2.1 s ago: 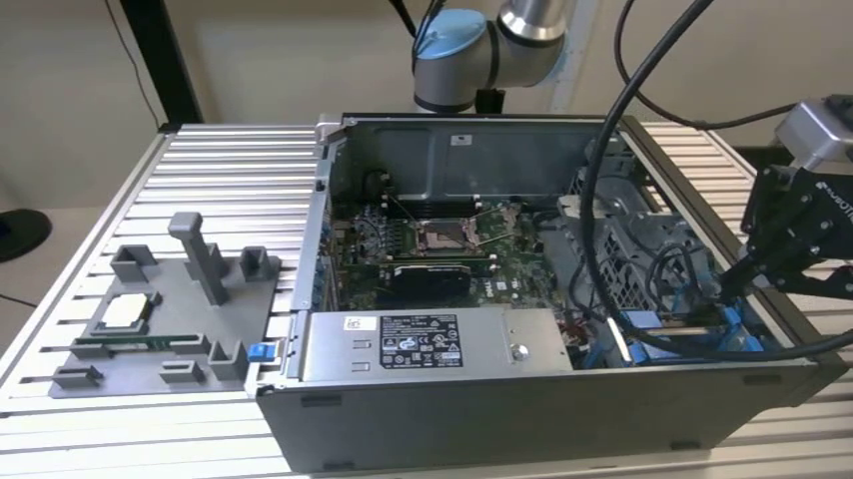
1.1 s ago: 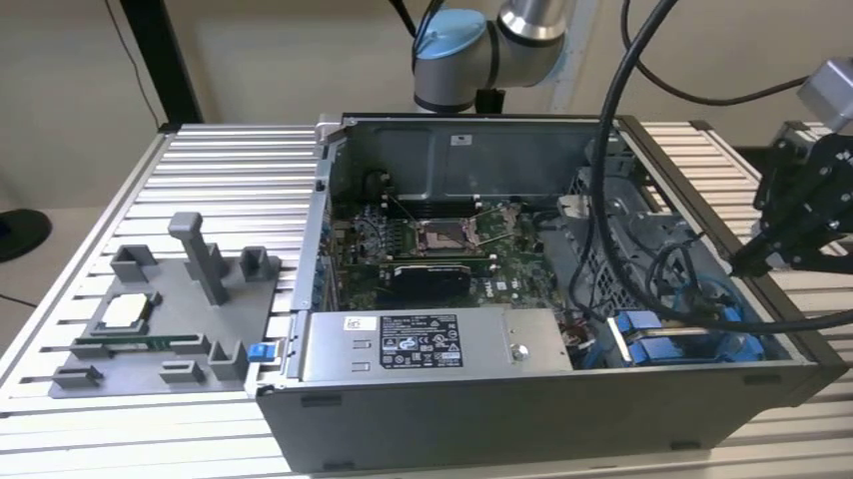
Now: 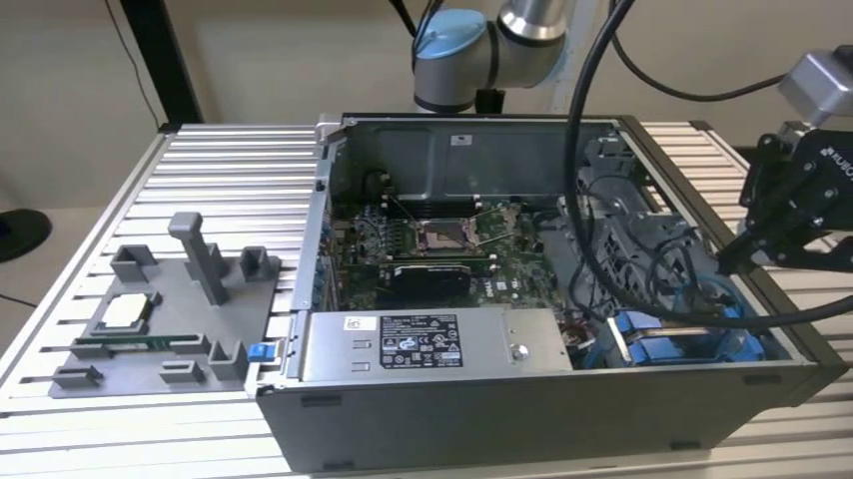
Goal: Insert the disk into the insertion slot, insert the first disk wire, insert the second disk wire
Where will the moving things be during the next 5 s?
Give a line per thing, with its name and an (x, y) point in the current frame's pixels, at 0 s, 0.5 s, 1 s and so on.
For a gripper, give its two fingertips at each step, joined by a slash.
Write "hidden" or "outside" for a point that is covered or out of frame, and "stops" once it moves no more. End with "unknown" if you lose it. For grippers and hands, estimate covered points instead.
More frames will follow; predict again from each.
black disk cable: (661, 245) (657, 244) (654, 243) (652, 242) (649, 243) stops
gripper: (737, 262)/(737, 262) (729, 262)/(729, 262) (723, 263)/(723, 263) (716, 263)/(716, 263) (706, 264)/(706, 264) (691, 265)/(691, 265) (682, 270)/(682, 270) (685, 274)/(685, 274) (689, 279)/(689, 279) (693, 284)/(693, 284) (698, 289)/(698, 289)

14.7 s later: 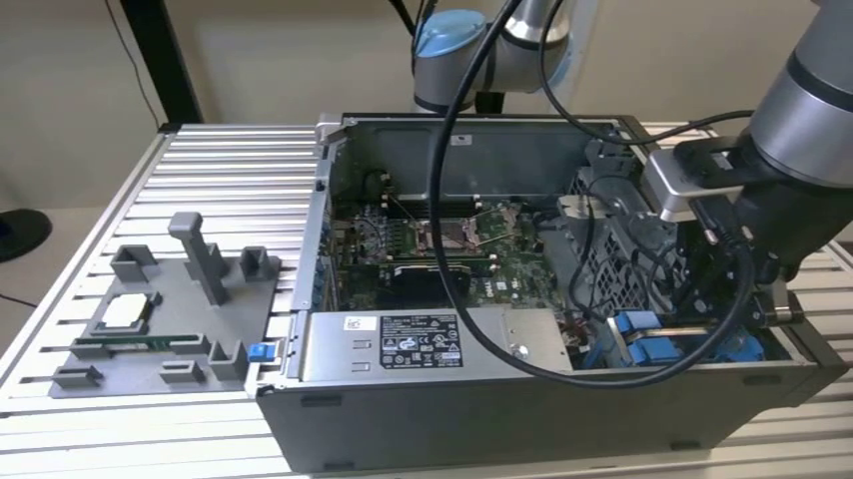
gripper: (693, 306)/(693, 306) (694, 305)/(694, 305) (695, 304)/(695, 304) (694, 305)/(694, 305) (693, 305)/(693, 305) (693, 304)/(693, 304) (691, 308)/(691, 308) (687, 312)/(687, 312) (688, 312)/(688, 312) (687, 312)/(687, 312) (678, 259)/(723, 341)

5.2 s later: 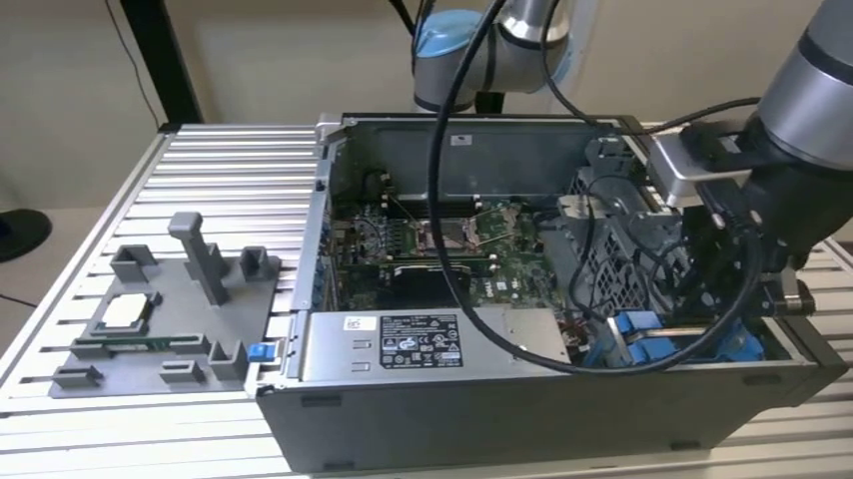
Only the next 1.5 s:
gripper: (683, 252)/(729, 334) (694, 235)/(744, 318) (705, 217)/(759, 301) (707, 213)/(762, 297)

